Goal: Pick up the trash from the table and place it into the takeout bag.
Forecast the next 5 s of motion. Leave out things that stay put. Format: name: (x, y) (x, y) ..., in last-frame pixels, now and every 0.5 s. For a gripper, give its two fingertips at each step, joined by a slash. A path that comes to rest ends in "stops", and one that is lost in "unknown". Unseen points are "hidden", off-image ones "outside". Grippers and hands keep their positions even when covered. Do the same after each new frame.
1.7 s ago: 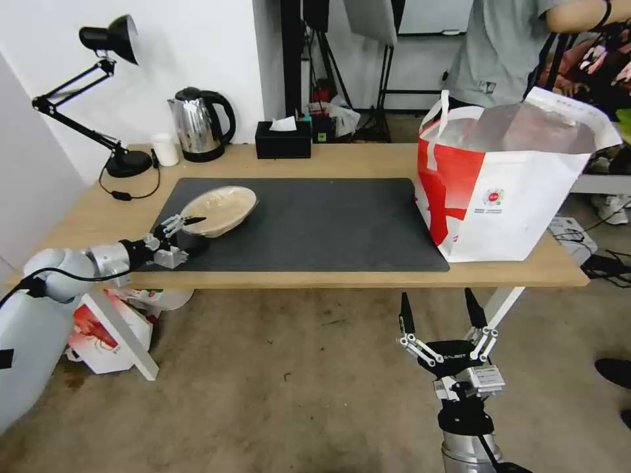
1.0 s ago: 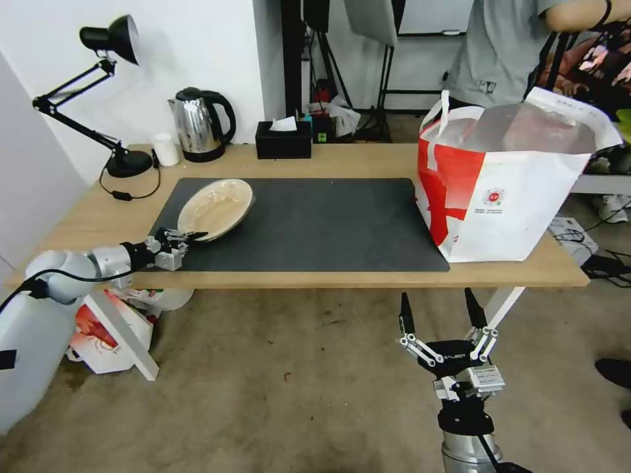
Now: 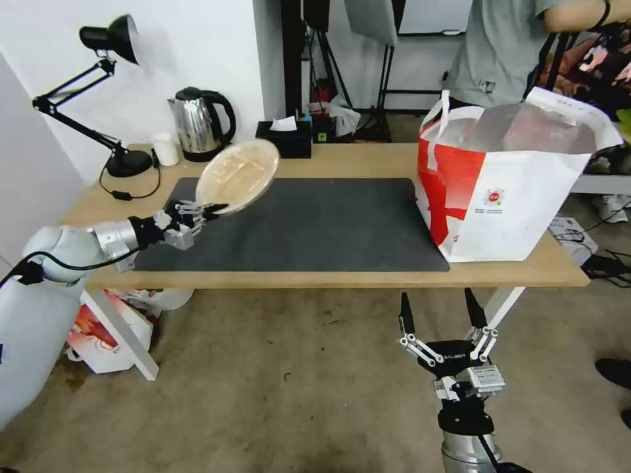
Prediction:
beige paper bowl: (238, 177) (259, 156) (280, 135) (309, 116) (351, 99) (392, 82) (423, 87) (451, 93) (479, 93) (495, 102) (490, 114)
left gripper: (229, 205)/(227, 212) (246, 185)/(246, 192) (264, 165)/(265, 172) (289, 145)/(292, 152) (325, 125)/(329, 133) (361, 105)/(366, 114) (390, 108)/(396, 117) (416, 112)/(422, 121) (443, 112)/(448, 121) (460, 117)/(463, 126) (460, 118)/(458, 133)

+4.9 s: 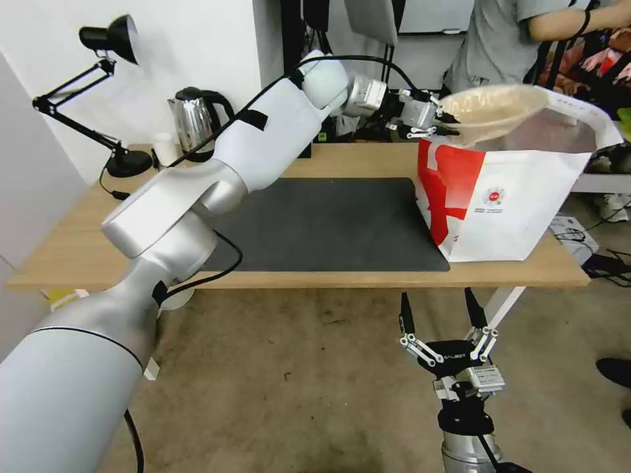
left gripper: (460, 122)/(460, 133) (459, 99)/(450, 131) (458, 76)/(439, 129) (390, 43)/(384, 93) (305, 7)/(319, 48) (168, 0)/(232, 16) (92, 0)/(172, 38) (34, 53)/(122, 84) (34, 115)/(119, 129) (81, 174)/(154, 182) (98, 221)/(166, 225)

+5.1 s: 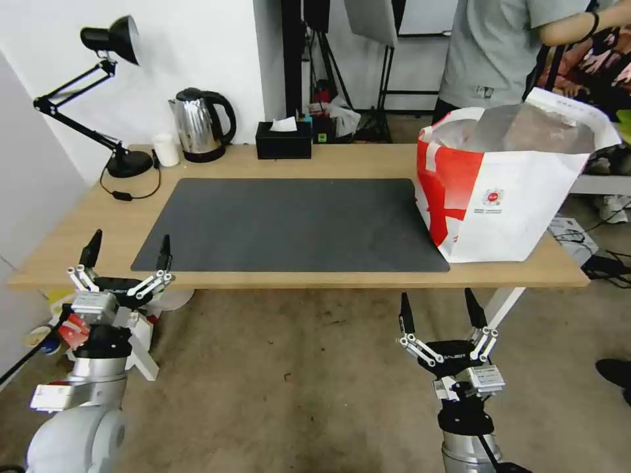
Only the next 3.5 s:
left gripper: (100, 230)/(167, 234) (98, 245)/(164, 249) (102, 263)/(167, 267) (106, 281)/(172, 286) (112, 295)/(176, 299) (110, 292)/(173, 295) (104, 289)/(168, 292) (102, 289)/(167, 292)

